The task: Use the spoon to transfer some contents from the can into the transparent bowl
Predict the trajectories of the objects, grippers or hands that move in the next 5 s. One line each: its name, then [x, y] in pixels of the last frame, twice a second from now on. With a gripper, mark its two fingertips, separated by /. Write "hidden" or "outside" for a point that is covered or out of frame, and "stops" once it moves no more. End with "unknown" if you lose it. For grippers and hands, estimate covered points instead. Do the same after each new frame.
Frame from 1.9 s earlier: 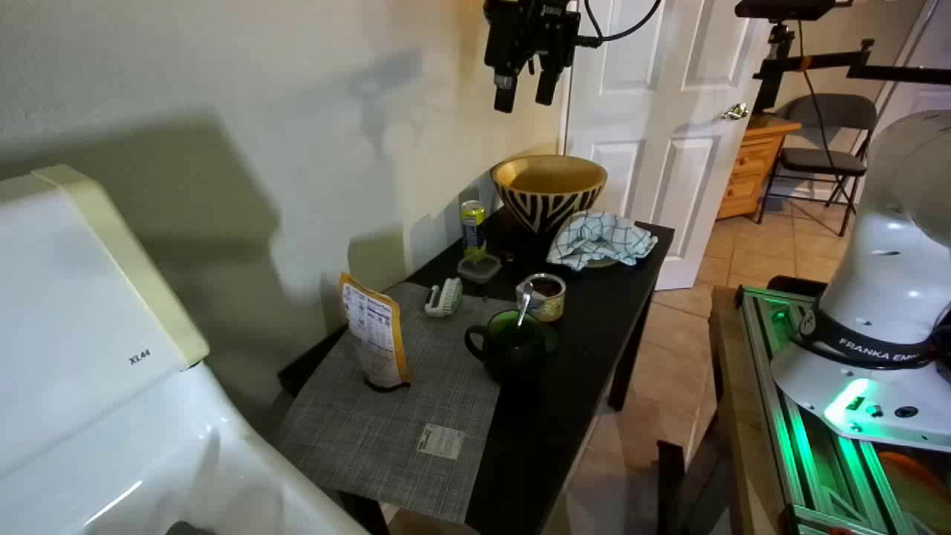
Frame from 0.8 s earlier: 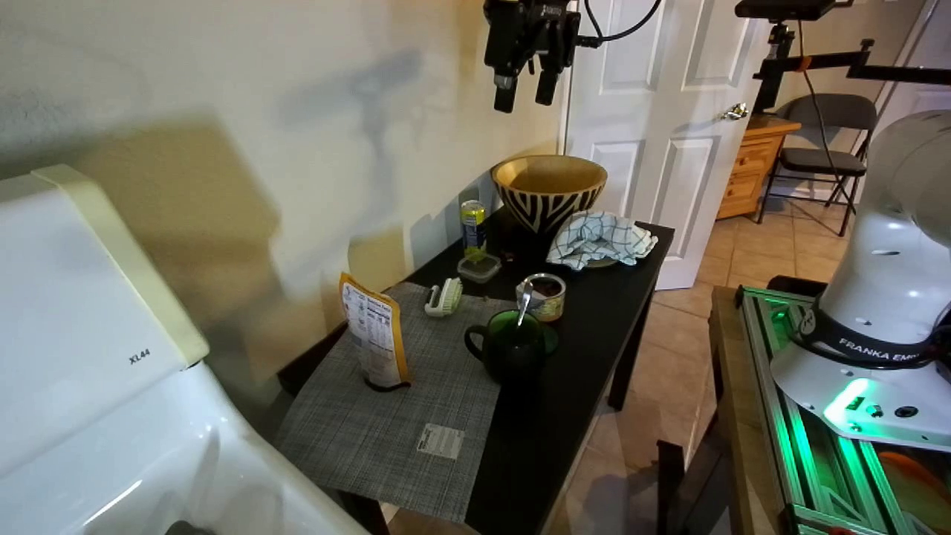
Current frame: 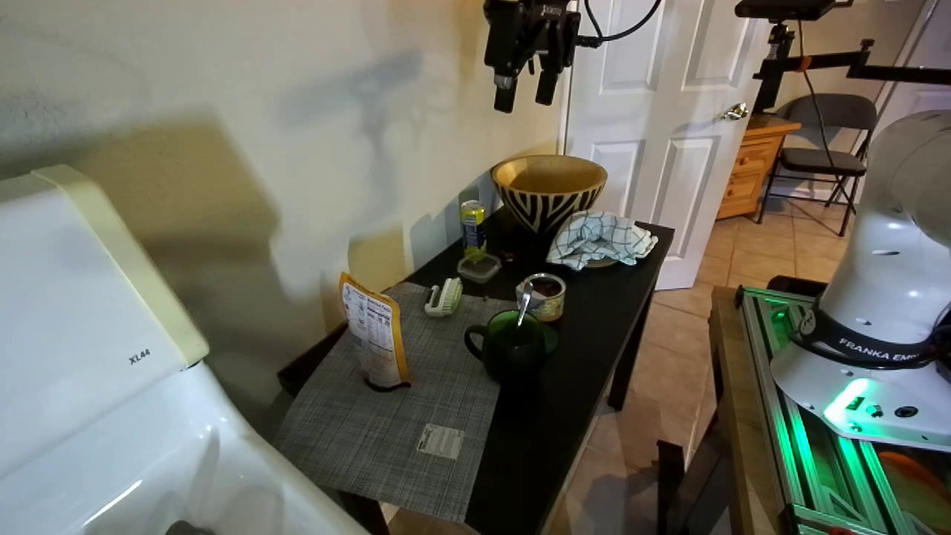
gripper: [542, 103]/[506, 111] [542, 106]/[506, 115] [536, 189]/[501, 197] [543, 217]/[512, 225] [545, 237]/[518, 247] [542, 266]/[519, 282] [540, 275]/[520, 291] [537, 281]/[522, 294] [529, 285]/[516, 296] stops

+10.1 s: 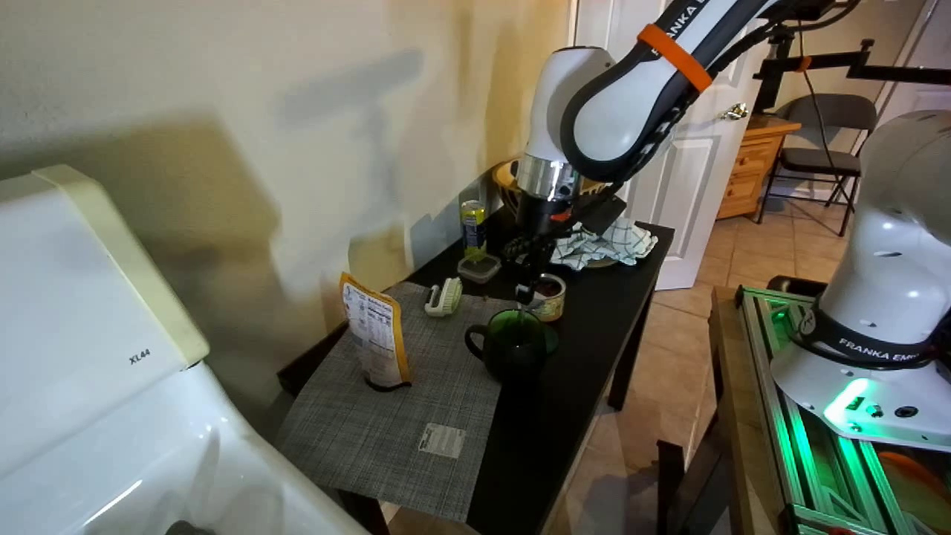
metal spoon: [520, 325] [536, 308] [533, 269] [547, 238] [568, 235] [566, 238] [560, 247] [556, 256] [555, 257] [553, 260] [552, 267]
gripper: [525, 300]/[524, 302] [541, 276]/[540, 279] [540, 233]/[539, 235] [559, 201]/[557, 202] [580, 203]/[580, 203] [579, 207]/[578, 207] [569, 221]/[567, 221] [563, 225]/[560, 226] [558, 223]/[556, 224] [557, 229]/[555, 230] [552, 239]/[550, 241]

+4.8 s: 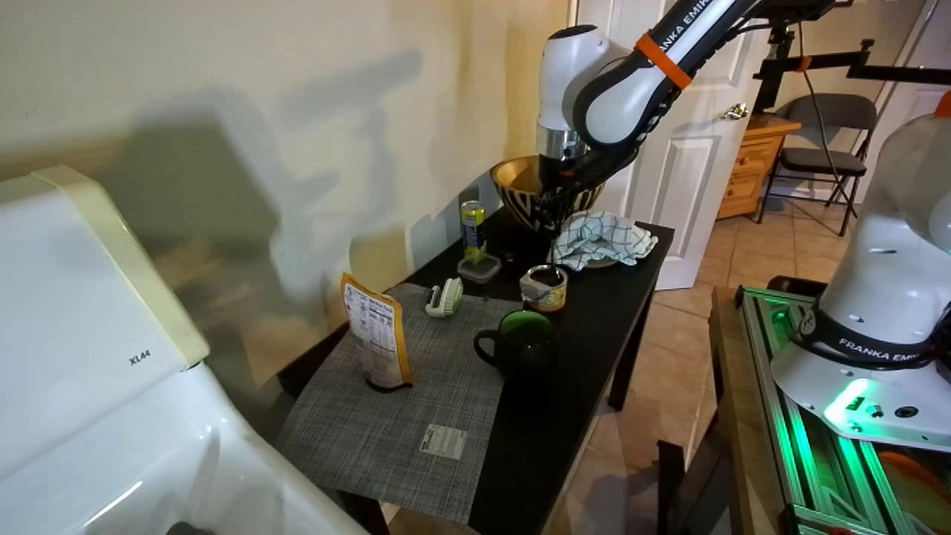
metal spoon: [551, 265] [554, 270] [560, 270] [566, 269] [561, 275] [564, 281] [567, 280] [573, 277] [576, 276] [576, 274] [577, 268]
gripper: [554, 235]/[552, 236] [558, 243]/[556, 244] [583, 242]/[581, 243] [577, 243]/[575, 243] [569, 252]/[567, 251] [576, 262]/[574, 261] [576, 261]/[575, 260] [589, 255]/[588, 254] [591, 256]/[590, 255] [590, 252]/[589, 250] [592, 248]/[591, 247]

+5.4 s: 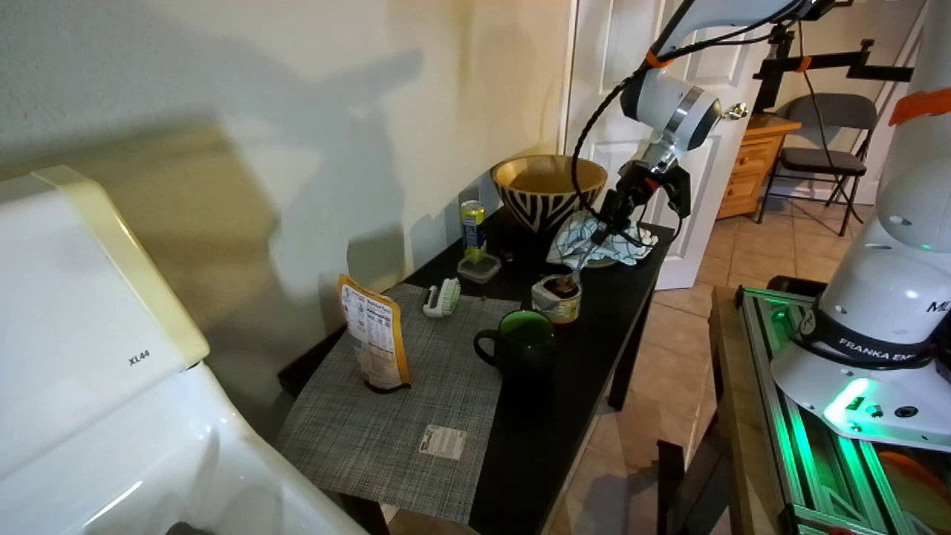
metal spoon: [580, 265] [584, 256] [571, 230] [548, 211] [544, 208] [525, 207] [510, 208] [502, 215] [498, 225] [496, 237] [501, 244]
gripper: [597, 245]/[596, 243] [602, 238]/[602, 236] [591, 218]/[591, 215] [573, 198]/[572, 195] [571, 197]/[570, 194] [552, 195]/[551, 192] [532, 200]/[530, 197] [521, 209]/[519, 207] [516, 220]/[514, 217] [516, 229]/[513, 226] [522, 234]/[520, 232]

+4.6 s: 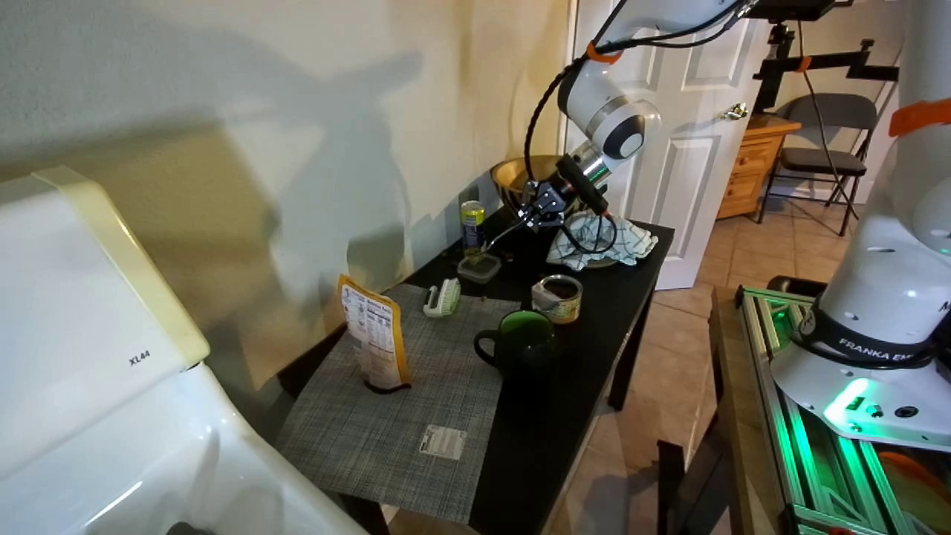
metal spoon: [496, 239] [502, 245] [505, 239] [510, 233] [516, 228] [539, 226] [582, 228] [584, 234] [579, 247] [565, 260] [555, 269]
gripper: [516, 230]/[514, 228] [523, 235]/[520, 233] [523, 228]/[520, 226] [529, 214]/[527, 213] [533, 209]/[530, 208] [548, 208]/[545, 207] [607, 207]/[606, 205] [606, 210]/[605, 209] [594, 227]/[592, 226] [578, 239]/[576, 239] [565, 247]/[563, 247]

